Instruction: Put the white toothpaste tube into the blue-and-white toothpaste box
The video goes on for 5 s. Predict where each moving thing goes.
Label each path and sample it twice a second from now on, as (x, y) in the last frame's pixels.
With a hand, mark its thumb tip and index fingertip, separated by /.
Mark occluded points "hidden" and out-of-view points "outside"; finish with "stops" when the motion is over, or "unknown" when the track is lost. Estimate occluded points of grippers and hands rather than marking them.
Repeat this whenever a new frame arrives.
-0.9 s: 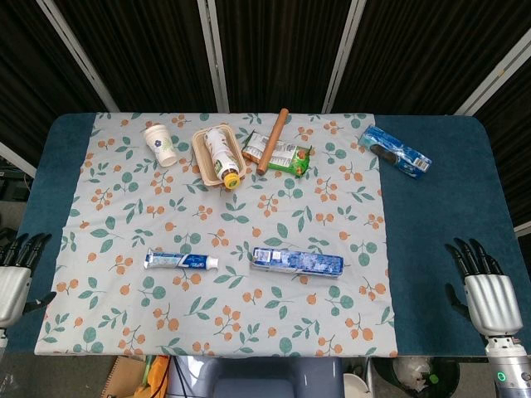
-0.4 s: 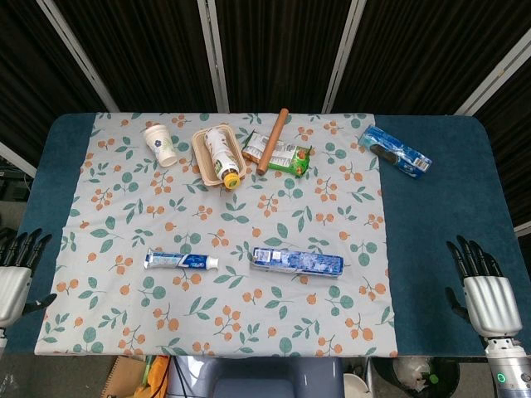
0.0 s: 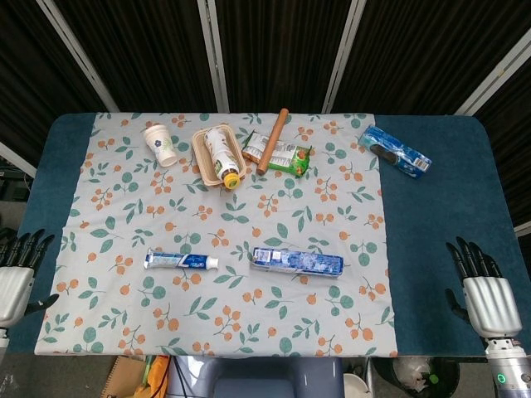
blue-and-white toothpaste box: (297, 262) (297, 262) (295, 262) (277, 256) (276, 263) (277, 265) (279, 273) (287, 263) (298, 255) (304, 252) (310, 250)
left robot hand: (59, 296)/(54, 235) (61, 294)/(56, 235) (59, 294)/(52, 234) (60, 294)/(52, 234) (61, 294)/(53, 234) (62, 294)/(53, 234) (63, 293)/(56, 234) (78, 289)/(78, 237) (132, 273)/(141, 235) (163, 269)/(172, 244) (165, 270)/(173, 252)
right robot hand: (447, 289)/(446, 243) (395, 289)/(387, 244) (324, 297)/(313, 255) (304, 285)/(293, 246) (293, 284)/(280, 244) (278, 287)/(265, 251) (275, 284)/(268, 258) (280, 273)/(275, 247) (291, 264)/(286, 238) (296, 261)/(291, 235) (302, 260)/(298, 233)

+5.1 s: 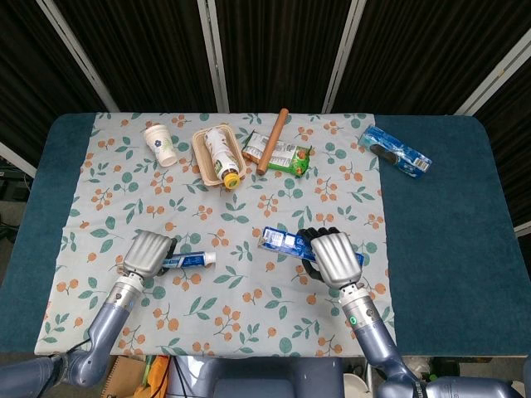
white and blue toothpaste tube: (179, 260) (197, 231) (212, 212) (224, 213) (248, 217) (269, 220) (297, 208) (348, 183) (413, 164) hidden hidden
blue-and-white toothpaste box: (312, 250) (316, 246) (317, 248) (320, 248) (320, 249) (324, 248) (339, 247) (361, 229) (406, 211) (415, 211) (390, 234)
left robot hand: (164, 270)/(172, 253) (177, 239)/(194, 212) (197, 217)/(215, 195) (211, 218)/(231, 197) (236, 223)/(256, 202) (260, 230)/(279, 212) (300, 228)/(327, 212) (318, 228)/(339, 214) (205, 226)/(228, 199) (121, 265)/(131, 232) (86, 289)/(90, 252)
right robot hand: (304, 260)/(300, 233) (311, 258)/(309, 231) (312, 260)/(310, 232) (314, 260)/(313, 231) (314, 261)/(312, 233) (315, 260)/(315, 231) (322, 252)/(330, 221) (352, 233)/(376, 206) (395, 214)/(424, 193) (407, 215)/(433, 192) (383, 241)/(399, 215)

